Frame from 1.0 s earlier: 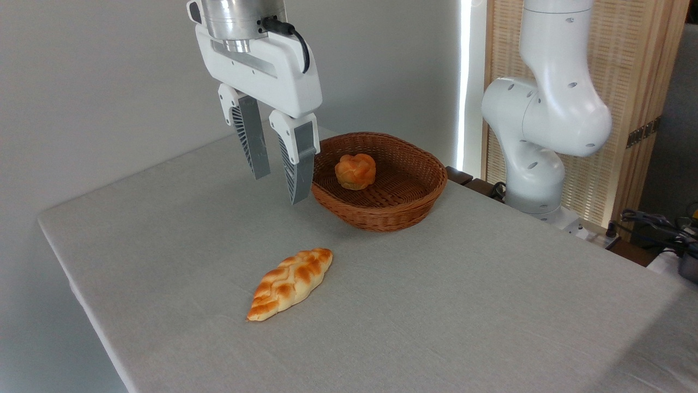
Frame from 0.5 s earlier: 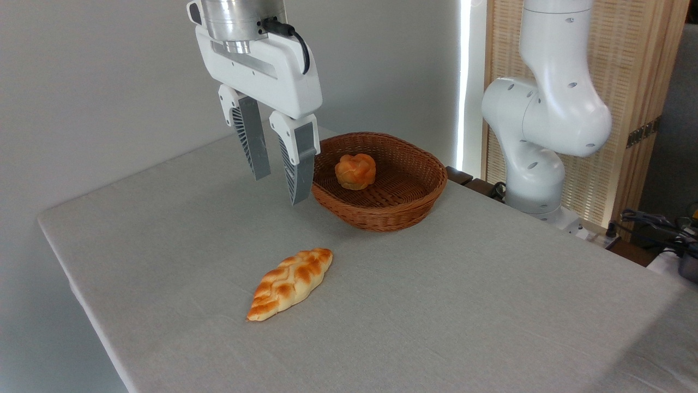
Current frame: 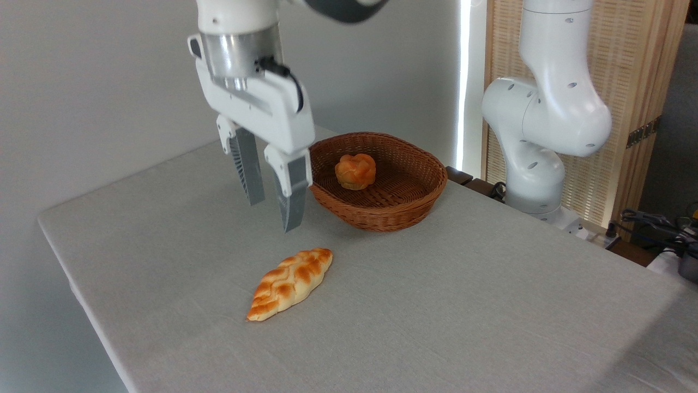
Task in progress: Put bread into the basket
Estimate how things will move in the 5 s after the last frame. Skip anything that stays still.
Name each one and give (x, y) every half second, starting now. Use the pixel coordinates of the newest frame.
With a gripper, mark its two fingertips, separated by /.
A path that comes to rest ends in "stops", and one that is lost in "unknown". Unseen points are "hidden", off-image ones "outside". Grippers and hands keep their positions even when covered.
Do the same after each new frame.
braided bread loaf: (290, 284) (290, 284) (290, 284) (286, 280) (285, 278) (281, 273) (290, 186) (314, 168) (341, 172) (368, 176) (374, 182)
robot gripper: (257, 203)/(291, 230) (267, 240)/(304, 262) (268, 258)/(304, 282) (275, 269)/(309, 290) (281, 274)/(307, 291) (280, 268)/(296, 278) (287, 183)/(303, 191) (311, 166)/(327, 174) (339, 171)/(353, 179) (366, 177)/(380, 185) (337, 163)/(358, 175)

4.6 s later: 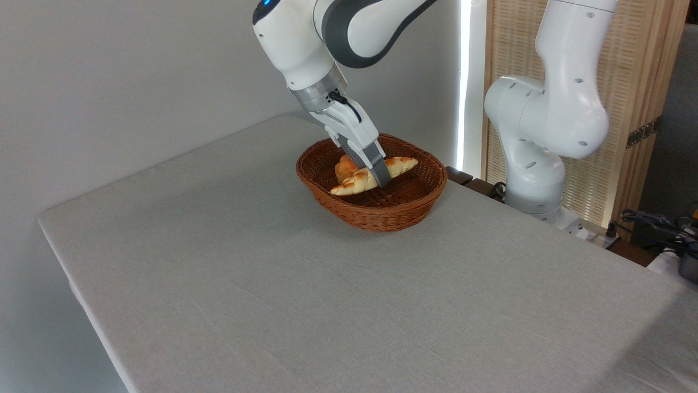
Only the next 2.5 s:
robot gripper: (372, 178)/(385, 186) (329, 160)/(351, 173) (286, 141)/(317, 160) (267, 150)/(301, 171) (254, 166)/(291, 188) (241, 181)/(280, 205)

